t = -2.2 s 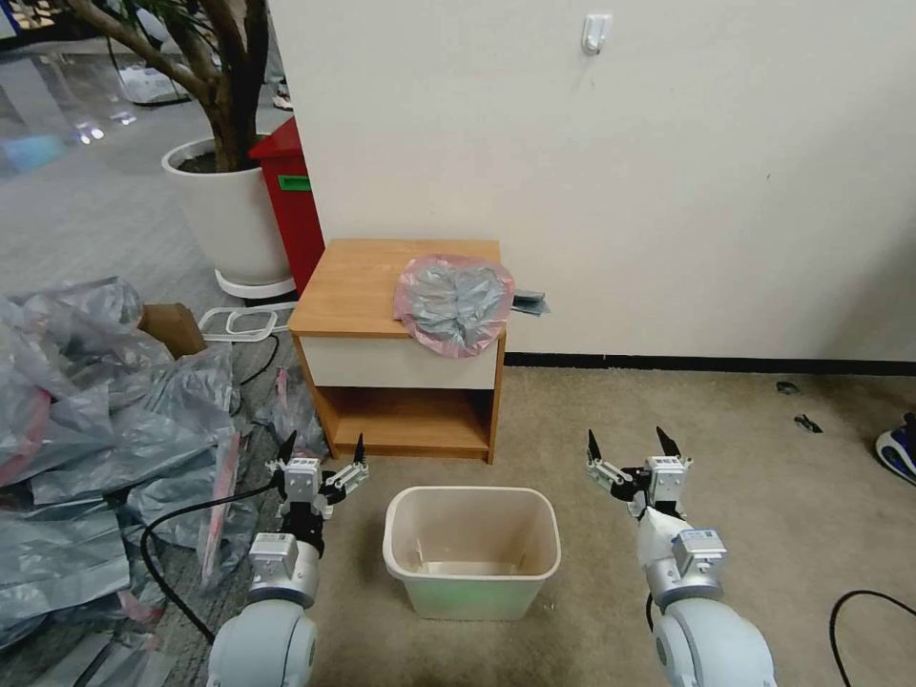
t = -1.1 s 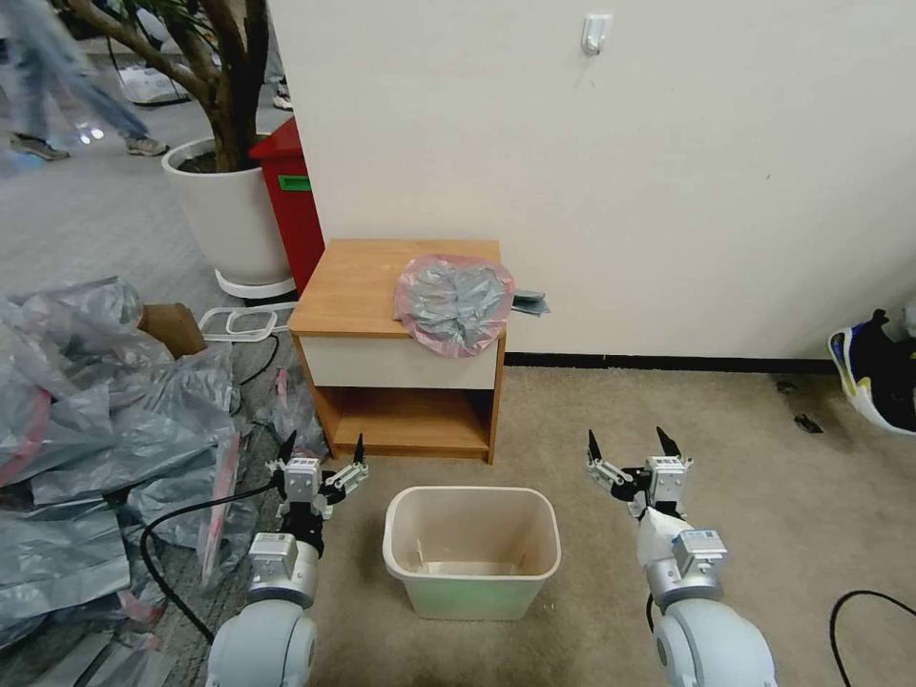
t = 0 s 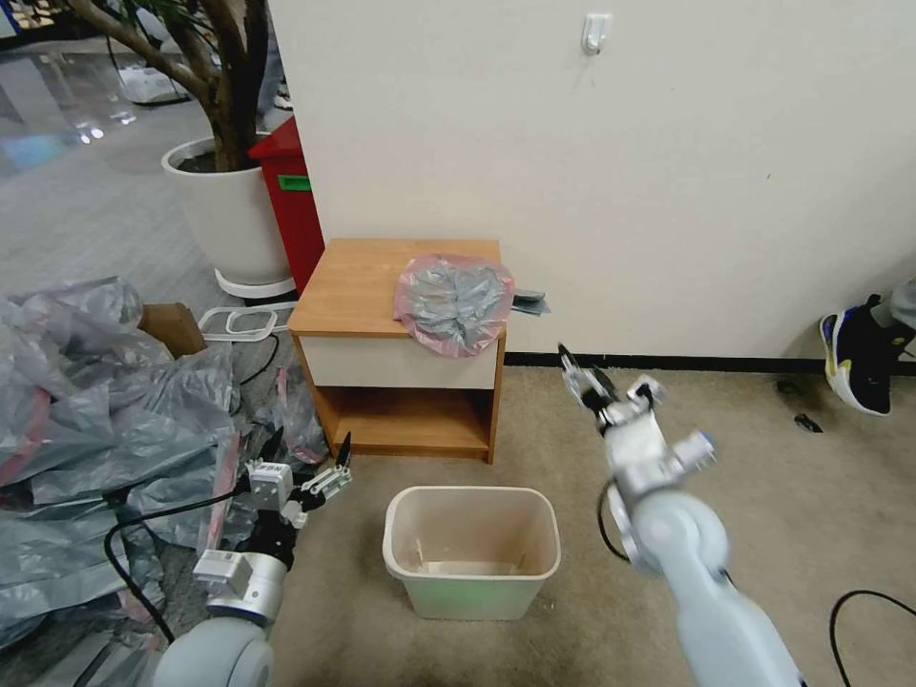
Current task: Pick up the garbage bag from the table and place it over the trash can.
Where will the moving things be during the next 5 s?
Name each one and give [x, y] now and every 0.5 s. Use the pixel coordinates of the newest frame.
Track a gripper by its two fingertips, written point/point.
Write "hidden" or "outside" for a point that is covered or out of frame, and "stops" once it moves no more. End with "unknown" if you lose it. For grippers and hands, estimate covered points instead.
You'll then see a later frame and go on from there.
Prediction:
gray garbage bag with pink rim: [457, 305] [457, 305] [457, 305] [457, 305] [454, 307] [442, 340] [423, 432] [410, 528] stops
robot's left gripper: [283, 433]/[349, 438] [261, 445]/[328, 446] [255, 454]/[322, 453] [250, 456]/[318, 453] [250, 456]/[317, 453] [245, 455]/[313, 451] [235, 454]/[303, 447] [246, 458]/[313, 452] [276, 458]/[342, 462] [308, 440]/[374, 454] [389, 443]/[450, 456]
robot's right gripper: [588, 364]/[558, 339] [544, 333]/[525, 295] [535, 315]/[519, 275] [528, 300]/[520, 275] [521, 291]/[521, 289] [517, 299]/[517, 299] [484, 443]/[484, 443] [490, 506]/[489, 506] [512, 529]/[489, 515] [558, 507]/[508, 478] [576, 481]/[523, 449]

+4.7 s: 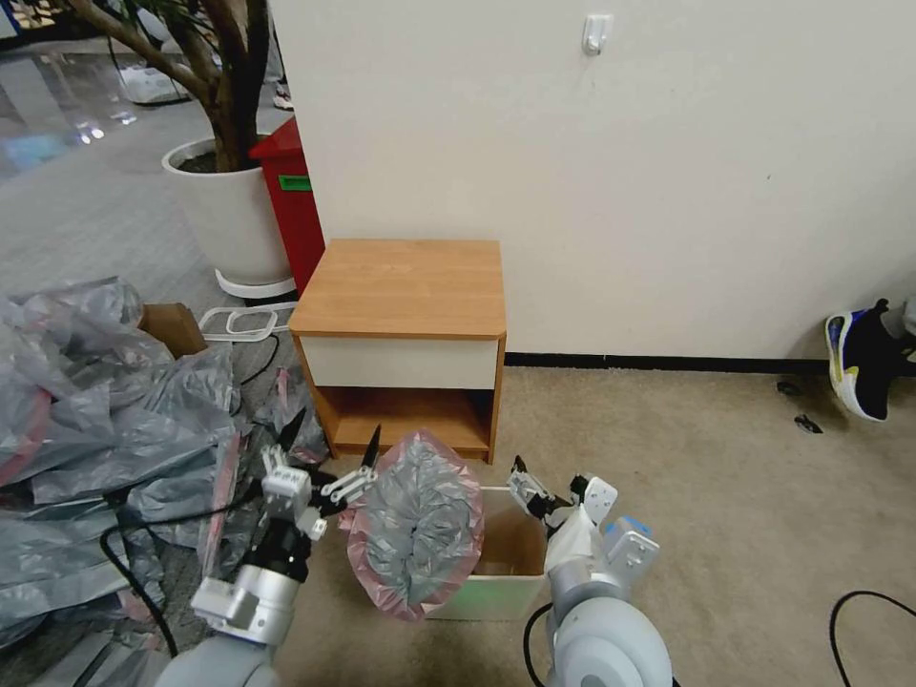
gray garbage bag with pink rim: [415, 525] [417, 525] [417, 527] [417, 528] [423, 532] [425, 530] [413, 517] [401, 498] [412, 491] stops
pale green plastic trash can: [471, 551] [471, 551] [471, 551] [471, 551] [472, 551] [473, 551] [464, 533] [457, 510] [469, 505] stops
robot's left gripper: [307, 414]/[380, 430] [382, 481]/[441, 489] [366, 502]/[424, 504] [361, 506]/[407, 507] [375, 523]/[424, 526] [393, 524]/[421, 526] [398, 524]/[400, 524] [378, 475]/[380, 475] [394, 468]/[396, 468] stops
robot's right gripper: [572, 491]/[518, 459] [584, 476]/[531, 443] [601, 476]/[548, 441] [655, 477]/[602, 437] [664, 477]/[609, 436] [670, 478]/[614, 437] [667, 477]/[611, 437] [504, 474]/[448, 481] [479, 481]/[429, 491] [471, 472]/[426, 476] [452, 474]/[434, 475]

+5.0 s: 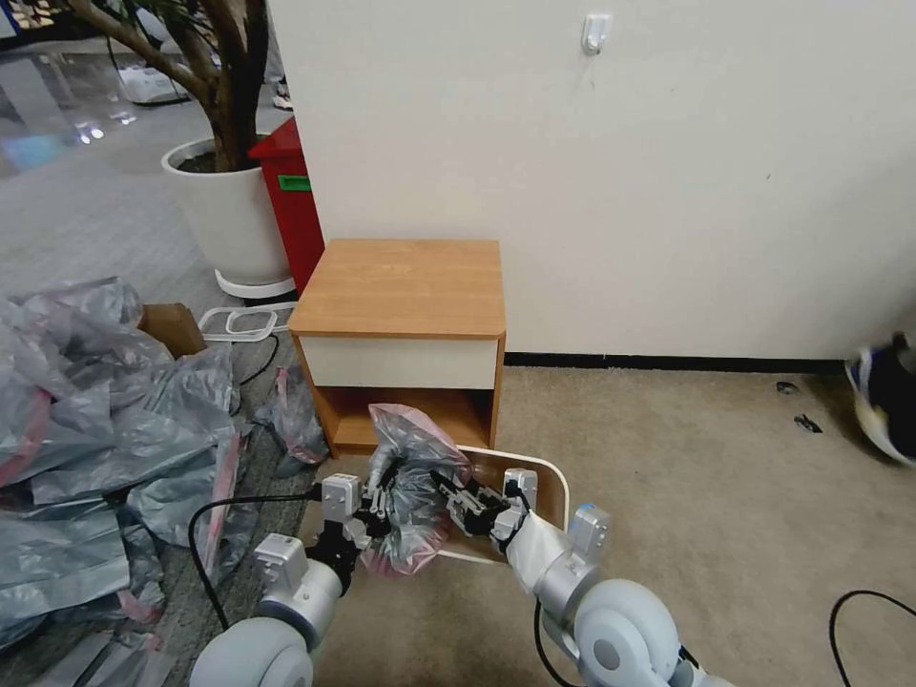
gray garbage bag with pink rim: [414, 488] [408, 485] [421, 485] [431, 477] [441, 469] [447, 466] [440, 463] [440, 457] [442, 451] [447, 458] [449, 459]
pale green plastic trash can: [472, 504] [465, 500] [459, 508] [458, 503] [456, 498] [451, 493] [439, 481] [440, 472] [444, 464] [448, 470] [449, 472]
robot's left gripper: [394, 465]/[396, 465] [388, 463]/[390, 463] [384, 466]/[386, 466] [386, 457]/[388, 457] [377, 453]/[379, 453] [372, 449]/[374, 449] [364, 449]/[366, 449] [362, 440]/[364, 440] [364, 436]/[366, 436] [370, 443]/[372, 443] [371, 445]/[373, 445]
robot's right gripper: [452, 474]/[434, 475] [442, 478]/[441, 478] [466, 447]/[466, 447] [520, 424]/[520, 424] [547, 423]/[546, 423] [579, 427]/[561, 433] [600, 437]/[556, 445] [518, 476]/[468, 473] [502, 479]/[454, 474] [481, 471]/[434, 467] [460, 463]/[430, 460]

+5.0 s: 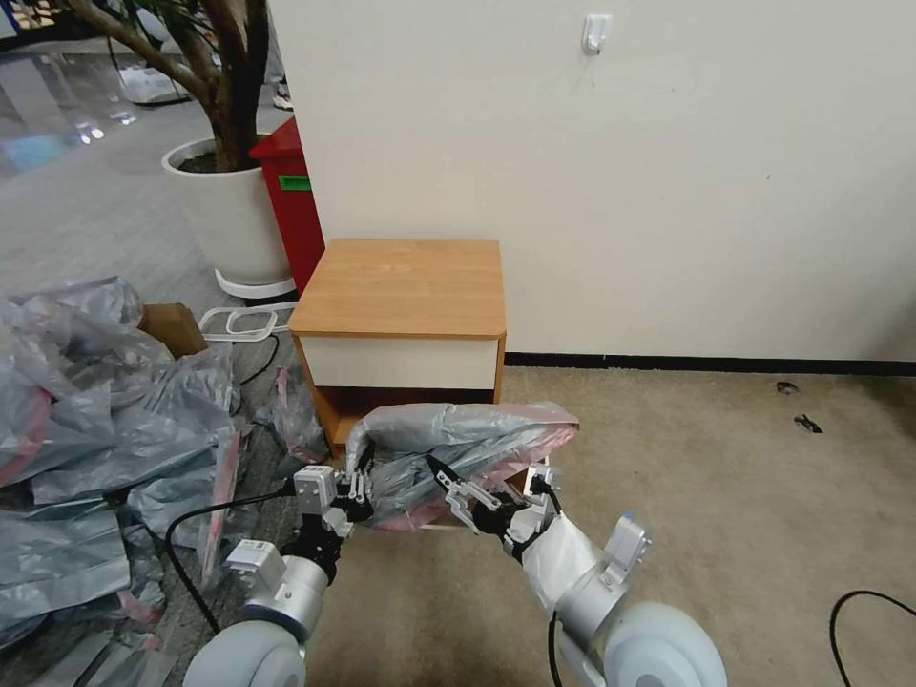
gray garbage bag with pink rim: [449, 459] [448, 461] [442, 457] [430, 454] [422, 451] [420, 452] [418, 455] [416, 461] [421, 470] [423, 474] [433, 474]
pale green plastic trash can: [449, 472] [447, 471] [438, 461] [424, 447] [416, 434] [424, 434] [424, 434] [419, 437] [424, 445] [426, 450] [435, 458]
robot's left gripper: [371, 445]/[373, 445] [368, 445]/[370, 445] [359, 439]/[361, 439] [337, 428]/[338, 428] [339, 425]/[341, 425] [353, 431]/[354, 430] [340, 429]/[342, 429] [338, 432]/[339, 431] [344, 439]/[346, 439] [346, 443]/[348, 443] [352, 449]/[354, 448]
robot's right gripper: [460, 463]/[430, 460] [450, 459]/[447, 459] [446, 470]/[446, 470] [446, 492]/[446, 492] [460, 499]/[459, 499] [485, 480]/[480, 481] [509, 482]/[472, 498] [541, 457]/[482, 478] [534, 442]/[487, 455] [517, 439]/[503, 443] [523, 426]/[522, 426]

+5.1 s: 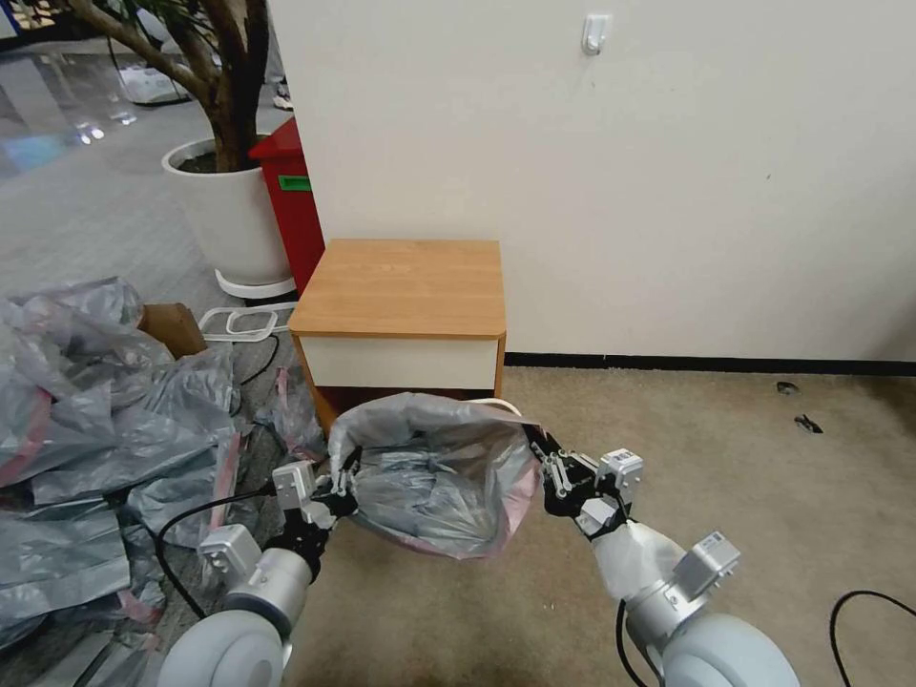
gray garbage bag with pink rim: [435, 474] [447, 464] [450, 454] [452, 448] [451, 447] [448, 444] [454, 432] [455, 432] [457, 432] [458, 432] [439, 424]
pale green plastic trash can: [437, 459] [445, 459] [450, 451] [452, 443] [449, 439] [447, 437] [454, 428] [455, 428] [457, 429] [458, 429] [437, 421]
robot's left gripper: [358, 450]/[360, 449] [368, 450]/[370, 450] [370, 438]/[372, 437] [381, 436]/[382, 435] [374, 442]/[376, 441] [374, 435]/[376, 434] [382, 433]/[384, 430] [390, 434]/[392, 431] [393, 436]/[396, 433] [382, 442]/[385, 439] [361, 438]/[362, 437]
robot's right gripper: [526, 424]/[526, 424] [540, 412]/[540, 412] [543, 418]/[543, 418] [542, 413]/[542, 414] [543, 403]/[543, 403] [546, 411]/[545, 411] [547, 404]/[547, 404] [553, 394]/[553, 394] [561, 400]/[560, 400] [571, 395]/[558, 403] [593, 408]/[545, 435]

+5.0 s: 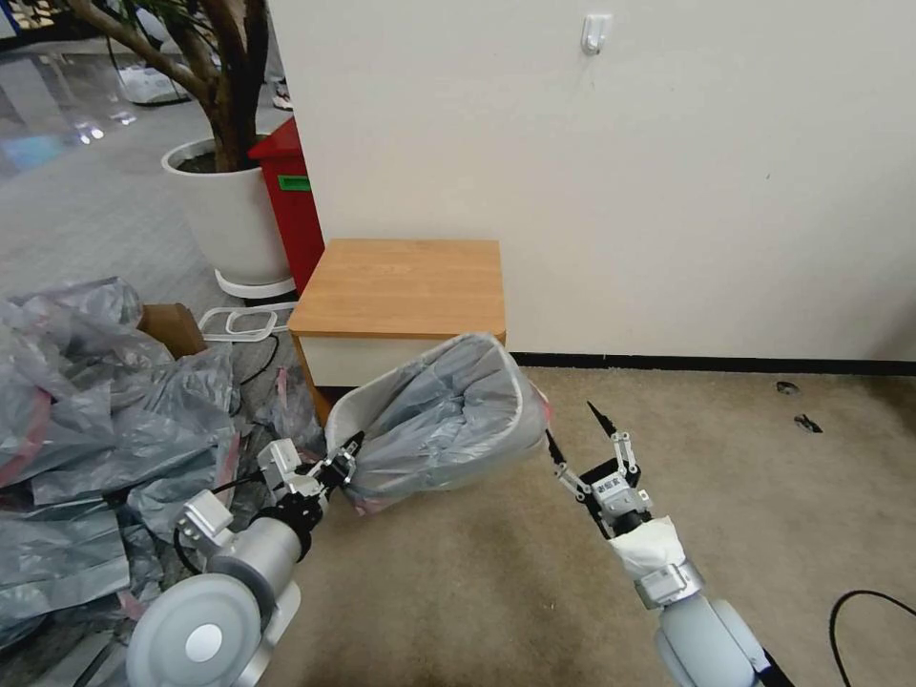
gray garbage bag with pink rim: [439, 424] [425, 468] [432, 510] [452, 520] [479, 518] [496, 536] [479, 520] [471, 512] [466, 514] [464, 525] [469, 551]
pale green plastic trash can: [437, 421] [425, 467] [432, 510] [452, 521] [479, 521] [496, 539] [479, 524] [471, 518] [466, 519] [462, 529] [468, 555]
robot's left gripper: [361, 438]/[362, 437] [352, 448]/[353, 447] [358, 474]/[360, 474] [380, 479]/[382, 479] [402, 475]/[405, 475] [426, 486]/[429, 487] [391, 478]/[394, 478] [385, 488]/[387, 488] [387, 495]/[389, 494] [382, 510]/[384, 510] [392, 540]/[394, 539]
robot's right gripper: [593, 408]/[545, 435] [647, 377]/[578, 400] [487, 428]/[467, 449] [483, 486]/[483, 486] [471, 511]/[470, 511] [455, 509]/[455, 509] [459, 509]/[459, 509] [465, 471]/[465, 471] [508, 417]/[508, 417] [566, 404]/[555, 406] [578, 401]/[529, 410]

